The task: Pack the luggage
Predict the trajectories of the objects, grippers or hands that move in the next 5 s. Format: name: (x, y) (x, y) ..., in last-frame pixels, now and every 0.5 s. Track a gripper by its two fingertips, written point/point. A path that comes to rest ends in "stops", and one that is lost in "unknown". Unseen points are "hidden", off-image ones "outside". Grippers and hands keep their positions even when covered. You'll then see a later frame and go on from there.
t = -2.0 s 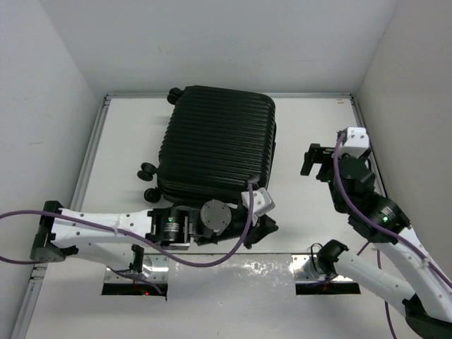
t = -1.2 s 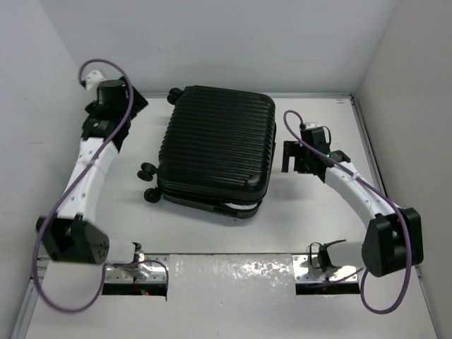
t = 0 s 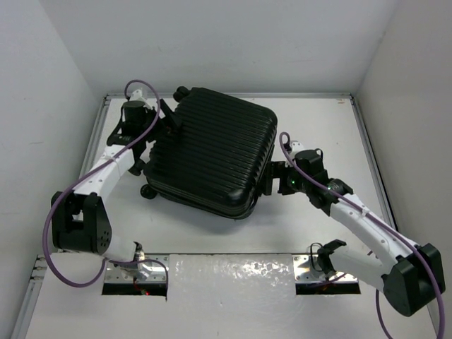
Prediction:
black ribbed hard-shell suitcase: (211, 152) (212, 152) (213, 153) (213, 153) (215, 153) (216, 152) (218, 151) (214, 151) (199, 150) (189, 153) (187, 153)
robot's left gripper: (165, 129)/(181, 121) (168, 129)/(185, 121) (162, 118)/(182, 109) (142, 117)/(159, 105) (149, 151)/(163, 137) (171, 164)/(187, 155) (151, 127)/(175, 116) (159, 78)/(179, 72) (155, 99)/(166, 95) (153, 121)/(171, 112) (117, 89)/(134, 79)
robot's right gripper: (258, 185)/(279, 183) (276, 165)/(298, 168) (279, 165)/(301, 169) (284, 159)/(303, 166) (272, 152)/(287, 159) (262, 131)/(282, 132) (305, 114)/(329, 122) (286, 177)/(308, 183) (266, 154)/(286, 159) (249, 123)/(270, 125) (269, 176)/(291, 180)

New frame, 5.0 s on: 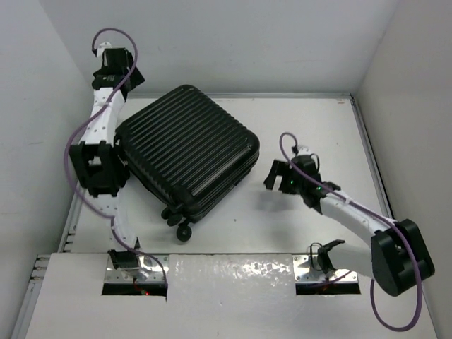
black ribbed hard-shell suitcase: (187, 153) (178, 144) (202, 136) (210, 135) stops
robot's left gripper: (118, 91)/(134, 81) (124, 127)/(134, 121) (136, 155)/(148, 147) (132, 140)/(146, 128) (146, 161)/(158, 149) (163, 170)/(177, 162) (174, 182)/(189, 175) (178, 184)/(187, 180) (182, 184)/(190, 180) (186, 184)/(193, 179) (187, 184)/(194, 179)
robot's right gripper: (265, 181)/(286, 185) (235, 157)/(254, 159) (261, 117)/(281, 120) (284, 109)/(309, 111) (279, 135)/(301, 133) (284, 132)/(309, 132) (286, 140)/(313, 138) (268, 181)/(290, 175) (260, 176)/(273, 172) (255, 165)/(264, 163) (258, 160)/(258, 160)

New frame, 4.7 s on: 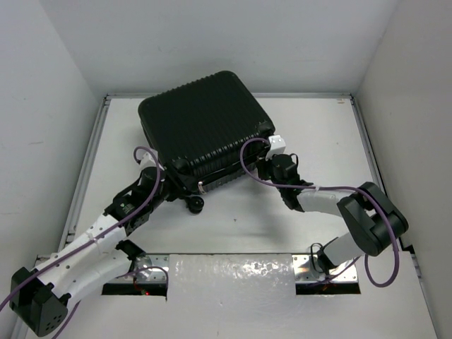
black ribbed hard-shell suitcase: (207, 133) (207, 133) (207, 133) (203, 132) (201, 133) (194, 131) (182, 129) (181, 129) (181, 129) (174, 135) (170, 138)
robot's left gripper: (187, 184)/(193, 179) (187, 184)/(193, 179) (186, 184)/(192, 179) (186, 183)/(192, 177) (181, 184)/(188, 179) (134, 168)/(149, 157) (177, 155)/(202, 151) (213, 168)/(238, 170) (221, 161)/(231, 162) (202, 173)/(211, 173) (192, 180)/(202, 180)
robot's right gripper: (258, 162)/(261, 161) (258, 160)/(258, 160) (266, 156)/(266, 156) (274, 146)/(274, 146) (284, 120)/(285, 121) (248, 146)/(252, 145) (245, 172)/(257, 169) (273, 174)/(292, 176) (266, 177)/(282, 176) (235, 193)/(246, 185) (209, 188)/(216, 181)

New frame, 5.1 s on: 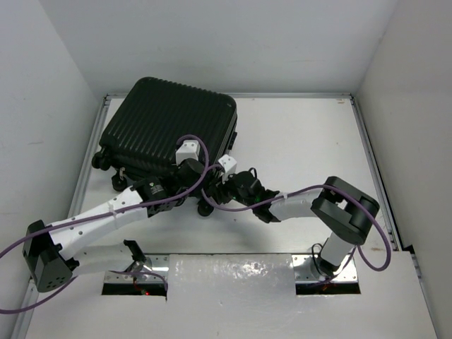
black ribbed hard-shell suitcase: (169, 138) (169, 138) (169, 137) (168, 137) (165, 135) (164, 134) (171, 137) (186, 142) (207, 156) (206, 152) (202, 145)
robot's left gripper: (192, 180)/(202, 180) (193, 180)/(202, 180) (194, 180)/(204, 180) (195, 180)/(205, 180) (178, 179)/(202, 178) (92, 114)/(114, 93) (101, 103)/(117, 90) (144, 110)/(156, 101) (203, 105)/(222, 102) (107, 77)/(132, 57) (117, 173)/(138, 155)
robot's right gripper: (209, 188)/(215, 184) (212, 186)/(212, 186) (223, 173)/(223, 173) (240, 120)/(240, 120) (246, 128)/(256, 129) (247, 129)/(264, 131) (239, 161)/(256, 160) (214, 189)/(231, 181) (221, 233)/(237, 218) (182, 238)/(202, 222) (192, 213)/(211, 198)

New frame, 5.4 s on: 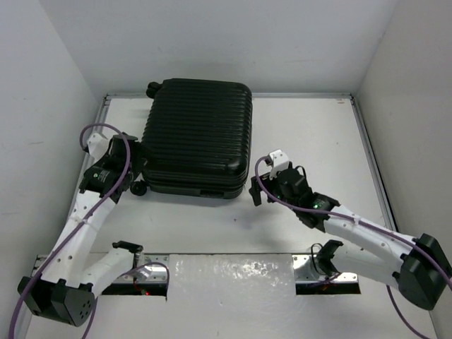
black ribbed hard-shell suitcase: (197, 138) (197, 138) (196, 138) (194, 136) (193, 135) (193, 135) (193, 135) (192, 133) (191, 130) (188, 123) (185, 118)
robot's left gripper: (128, 174)/(143, 152) (129, 167)/(137, 144) (132, 165)/(135, 155) (123, 158)/(127, 148) (123, 155)/(127, 146) (124, 153)/(128, 144) (124, 153)/(128, 144) (123, 152)/(128, 143) (121, 143)/(126, 135) (118, 128)/(124, 121) (119, 98)/(127, 93)
robot's right gripper: (250, 189)/(272, 179) (249, 200)/(268, 188) (251, 200)/(270, 187) (243, 198)/(256, 189) (229, 190)/(233, 187) (232, 186)/(232, 186) (243, 161)/(243, 161) (257, 118)/(257, 118) (253, 109)/(253, 109) (246, 102)/(246, 102) (238, 134)/(238, 134)

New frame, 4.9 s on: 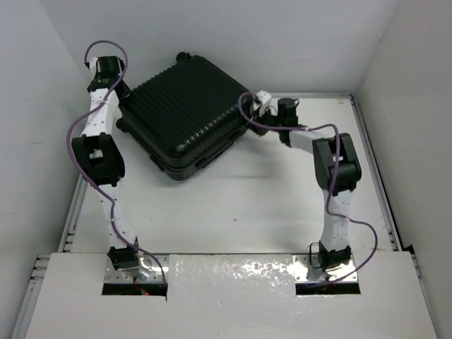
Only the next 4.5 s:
black ribbed hard-shell suitcase: (185, 117) (183, 125) (183, 126) (183, 124) (184, 123) (184, 123) (184, 122) (180, 132) (177, 139) (177, 139)
robot's left gripper: (118, 100)/(125, 95) (117, 100)/(126, 93) (137, 107)/(160, 90) (207, 174)/(230, 174) (220, 160)/(239, 168) (221, 156)/(232, 162) (228, 158)/(228, 159) (211, 180)/(212, 180) (183, 190)/(204, 187) (106, 135)/(123, 115)
robot's right gripper: (244, 126)/(244, 126) (234, 148)/(234, 148) (241, 145)/(241, 145) (259, 122)/(270, 123) (266, 137)/(279, 138) (268, 136)/(282, 137) (271, 134)/(284, 135) (270, 144)/(283, 145) (259, 131)/(280, 131) (242, 128)/(263, 126)

